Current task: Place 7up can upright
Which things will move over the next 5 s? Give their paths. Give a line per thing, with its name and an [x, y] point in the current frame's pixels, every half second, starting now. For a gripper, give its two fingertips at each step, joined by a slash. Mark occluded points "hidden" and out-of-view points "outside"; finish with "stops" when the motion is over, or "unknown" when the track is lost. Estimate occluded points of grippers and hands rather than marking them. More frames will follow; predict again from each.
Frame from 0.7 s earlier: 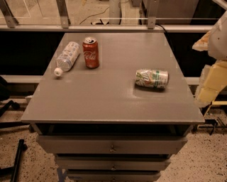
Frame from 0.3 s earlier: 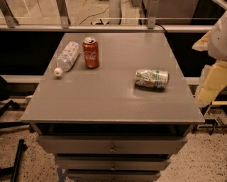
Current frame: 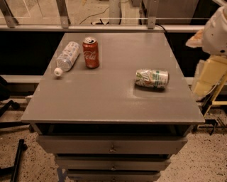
white and green 7up can: [152, 79] [152, 79] [152, 79] [152, 79] [152, 79] [152, 79] [152, 79] [152, 79] [153, 76] [152, 69] [149, 64]
robot gripper with yellow fingers: [195, 98]/[189, 47] [180, 84]/[171, 43] [168, 81]/[160, 44] [157, 83]/[152, 48] [151, 86]/[147, 52] [146, 89]/[145, 55] [142, 91]/[143, 59] [142, 92]/[143, 68] [142, 87]/[143, 67] [142, 79]/[143, 59] [140, 72]/[140, 53]

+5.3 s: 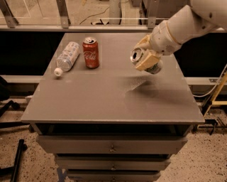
white and green 7up can: [146, 61] [146, 60] [145, 59] [145, 61] [144, 63] [144, 65] stops
robot gripper with yellow fingers: [138, 69]/[138, 50] [137, 65]/[139, 47] [137, 61]/[139, 44] [137, 61]/[140, 45] [137, 62]/[140, 48] [137, 63]/[142, 49] [138, 63]/[143, 50] [138, 64]/[143, 50] [136, 66]/[143, 51] [139, 74]/[146, 48] [143, 74]/[152, 46]

